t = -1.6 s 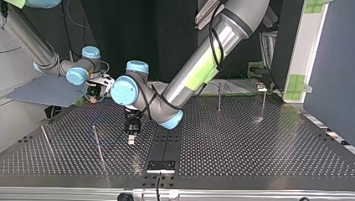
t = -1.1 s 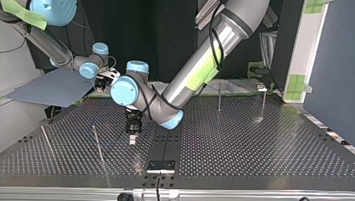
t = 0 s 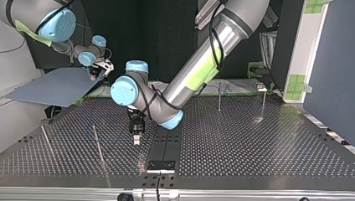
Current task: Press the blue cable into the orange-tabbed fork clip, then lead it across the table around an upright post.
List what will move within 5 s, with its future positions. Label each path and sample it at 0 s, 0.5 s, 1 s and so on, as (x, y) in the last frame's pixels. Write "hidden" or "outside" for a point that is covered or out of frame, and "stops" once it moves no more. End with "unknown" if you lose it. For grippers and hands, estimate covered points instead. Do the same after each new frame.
blue cable: (136, 129) (138, 128) (140, 126) (141, 125) (140, 123) (140, 123) (139, 123) stops
robot's left gripper: (138, 139) (140, 138) (145, 133) (146, 133) (143, 129) (138, 122) (138, 127) (127, 136) (115, 132) (111, 132) (122, 133)

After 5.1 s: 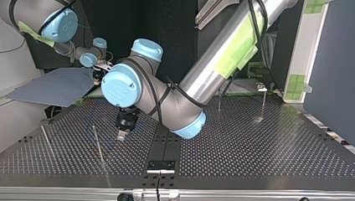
robot's left gripper: (123, 133) (127, 135) (122, 135) (120, 135) (129, 132) (134, 137) (138, 136) (146, 130) (153, 118) (162, 108) (170, 97)

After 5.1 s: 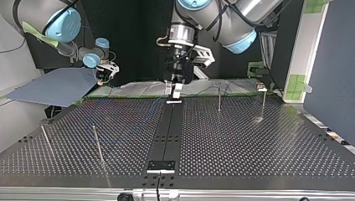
robot's left gripper: (172, 95) (182, 87) (188, 75) (196, 61) (198, 47) stops

